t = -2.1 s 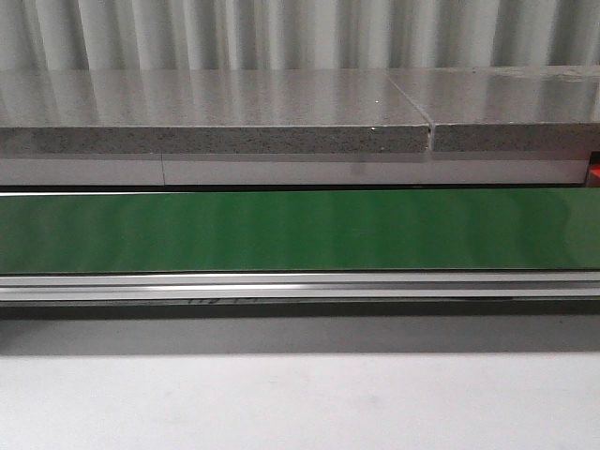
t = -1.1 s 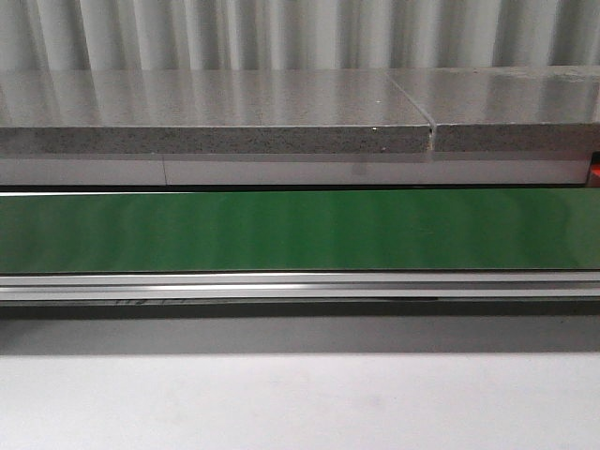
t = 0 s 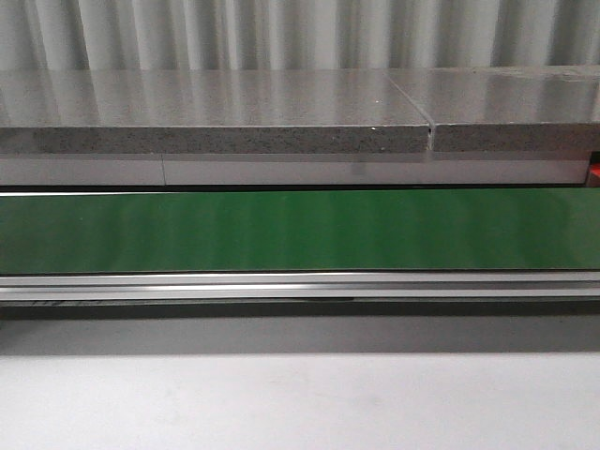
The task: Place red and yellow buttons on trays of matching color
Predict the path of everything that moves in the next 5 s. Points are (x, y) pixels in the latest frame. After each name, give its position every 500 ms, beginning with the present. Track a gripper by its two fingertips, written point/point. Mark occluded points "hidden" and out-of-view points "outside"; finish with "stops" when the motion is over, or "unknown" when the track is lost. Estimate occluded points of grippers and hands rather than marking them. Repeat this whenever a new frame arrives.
yellow mushroom push button: hidden hidden hidden (7, 205) (30, 199) (56, 194) (92, 193) (124, 193) (157, 192) (195, 192) (232, 192)

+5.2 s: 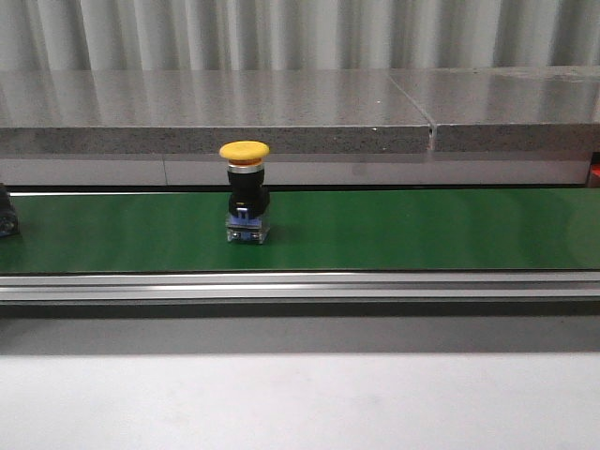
yellow mushroom push button: (247, 191) (282, 191) (317, 191) (352, 191) (387, 190) (423, 189) (459, 188) (477, 182) (570, 135) hidden hidden
red mushroom push button: (3, 204) (18, 191) (50, 190) (84, 190) (117, 189) (151, 188) (190, 188) (226, 188) (263, 188) (297, 188) (334, 187)
black gripper: outside outside outside outside outside (489, 115)/(583, 110) (439, 156)/(516, 145) (456, 165)/(506, 155) (559, 109)/(580, 106) outside outside

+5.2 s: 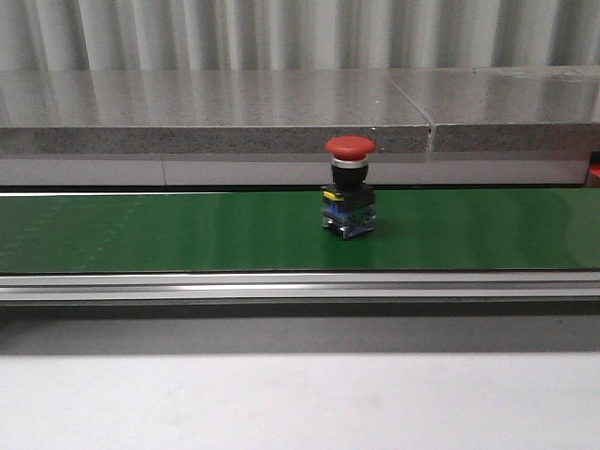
red mushroom push button: (349, 187) (385, 186) (421, 186) (457, 186) (493, 186) (530, 185) (563, 185) (586, 152) hidden hidden hidden
black gripper: outside outside outside outside outside (540, 170)/(567, 153) (550, 167)/(590, 153) (581, 120)/(598, 117) outside outside outside

